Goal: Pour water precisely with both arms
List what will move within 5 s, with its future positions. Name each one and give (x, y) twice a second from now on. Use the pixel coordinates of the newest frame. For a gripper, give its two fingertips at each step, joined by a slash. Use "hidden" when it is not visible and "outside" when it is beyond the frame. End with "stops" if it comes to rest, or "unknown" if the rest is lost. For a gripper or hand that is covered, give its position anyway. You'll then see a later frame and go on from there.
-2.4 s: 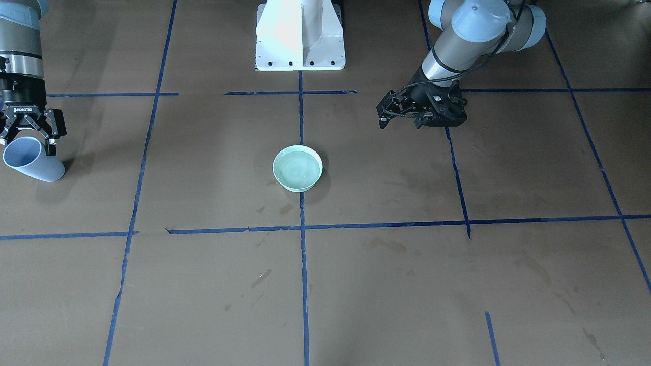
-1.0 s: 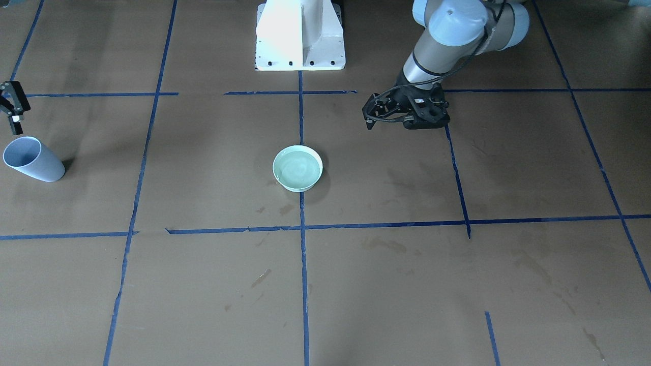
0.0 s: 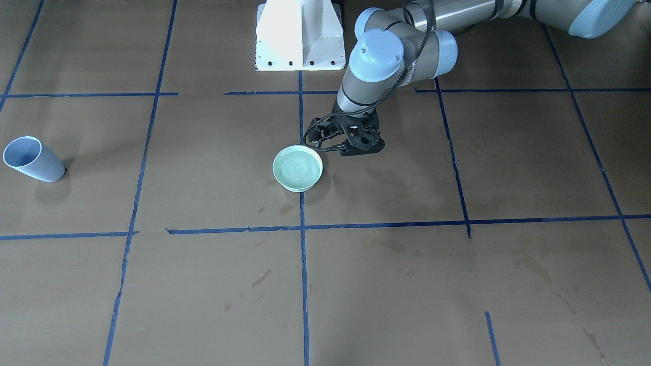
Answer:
pale green bowl: (298, 169) (298, 169) (298, 169) (298, 169) (298, 169) (298, 169) (300, 168) (302, 167) (305, 166) (331, 160) (359, 155)
robot's left gripper: (353, 142)/(319, 145) (340, 146)/(307, 153) (338, 152)/(306, 160) (336, 156)/(307, 162) (328, 156)/(310, 160) (325, 157)/(310, 160) (321, 158)/(313, 160) (316, 159)/(315, 159) (324, 161)/(323, 161) (350, 156)/(349, 156) (381, 153)/(380, 153)

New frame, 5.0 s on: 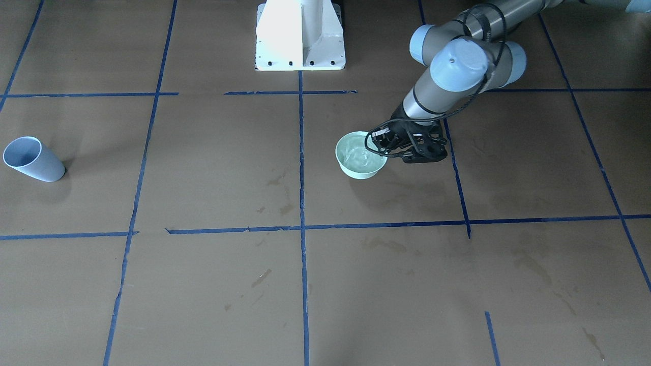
pale green bowl: (361, 155) (396, 151) (432, 148) (456, 146) (493, 145) (512, 145) (519, 147) (526, 148) stops
robot's left gripper: (384, 153)/(383, 153) (418, 153)/(417, 153) (450, 150)/(449, 150) (484, 147)/(483, 147) (515, 146)/(514, 146) (537, 150)/(536, 150) (542, 151)/(541, 151) (545, 150)/(544, 150) (546, 151)/(546, 151) (547, 151)/(546, 151) (557, 152)/(538, 150)

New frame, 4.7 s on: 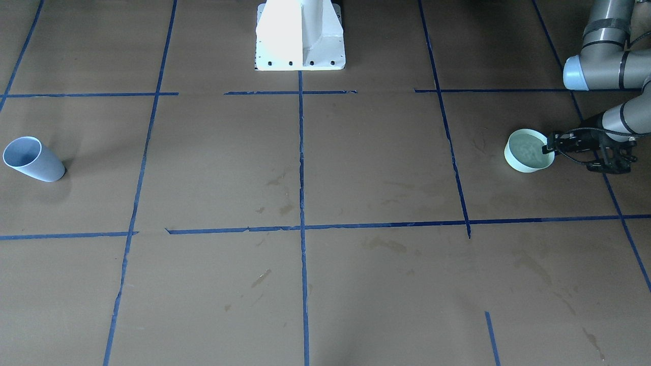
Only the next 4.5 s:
robot's left gripper: (551, 152)/(542, 151) (558, 152)/(538, 149) (605, 150)/(574, 145) outside/(628, 138) outside outside outside outside outside outside

